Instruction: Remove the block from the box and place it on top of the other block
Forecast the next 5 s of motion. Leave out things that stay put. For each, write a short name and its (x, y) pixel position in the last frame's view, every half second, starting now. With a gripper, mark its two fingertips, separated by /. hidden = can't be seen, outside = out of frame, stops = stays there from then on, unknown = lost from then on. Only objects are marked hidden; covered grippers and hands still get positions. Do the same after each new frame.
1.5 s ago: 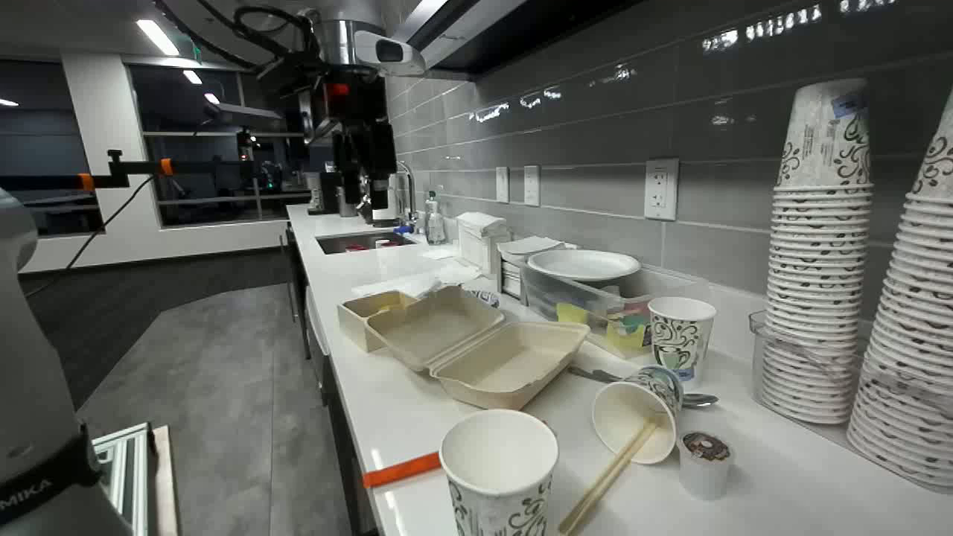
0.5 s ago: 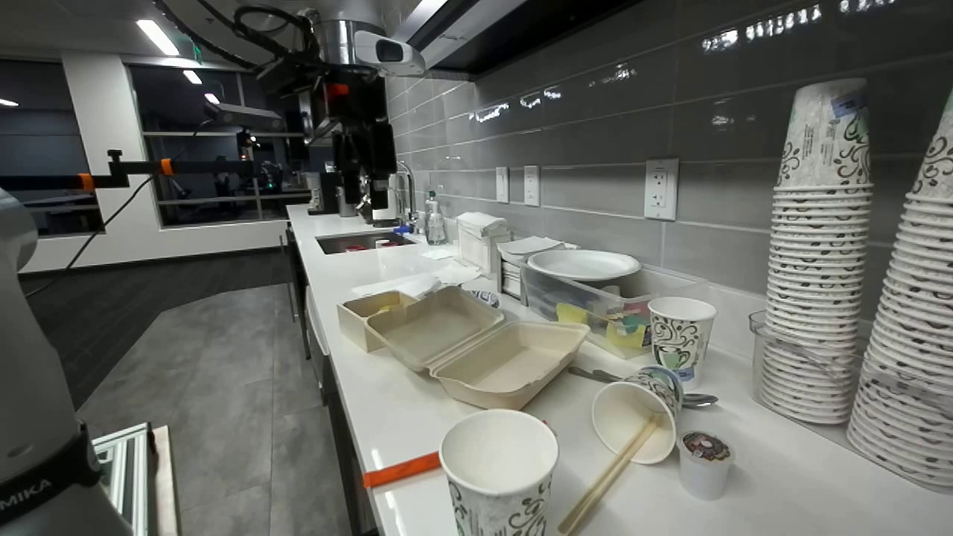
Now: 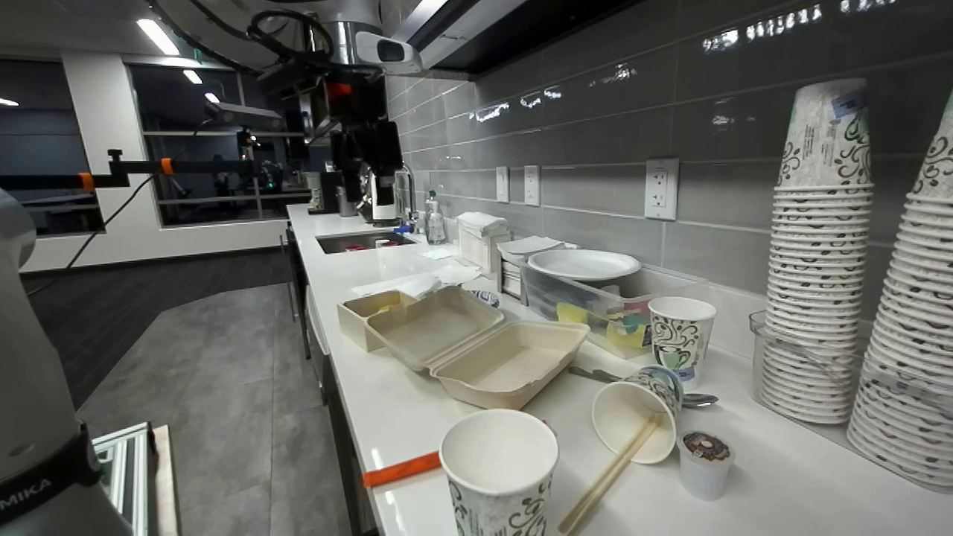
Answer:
small grey wooden block: hidden hidden hidden hidden hidden hidden hidden hidden hidden (374, 251) (396, 243)
gripper: (387, 205)/(357, 203) (383, 207)/(343, 210) (393, 251)/(349, 254) (391, 290)/(347, 290) (390, 306)/(363, 305) (393, 310)/(374, 310) (402, 309)/(374, 309) (395, 314)/(379, 314) (386, 296)/(371, 296) (381, 243)/(366, 242) (397, 235)/(385, 233)

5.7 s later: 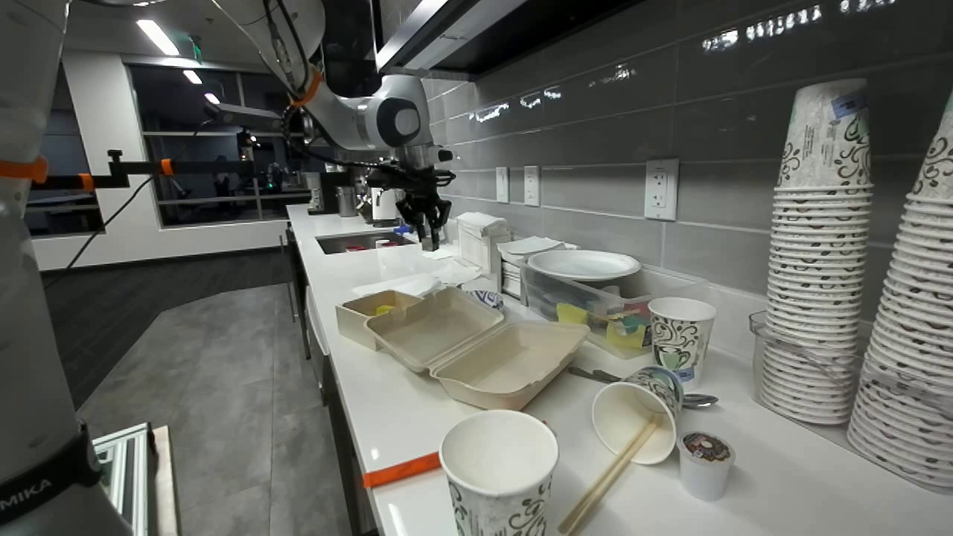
small grey wooden block: (429, 244) (435, 252) (442, 260) (448, 268) (454, 277) stops
gripper: (436, 241)/(425, 240) (437, 242)/(426, 241) (445, 258)/(434, 256) (455, 265)/(444, 265) (462, 272)/(451, 272) (462, 273)/(451, 272) (460, 274)/(450, 273) (459, 274)/(449, 273) (459, 275)/(449, 275) (465, 271)/(443, 270) (458, 251)/(429, 250)

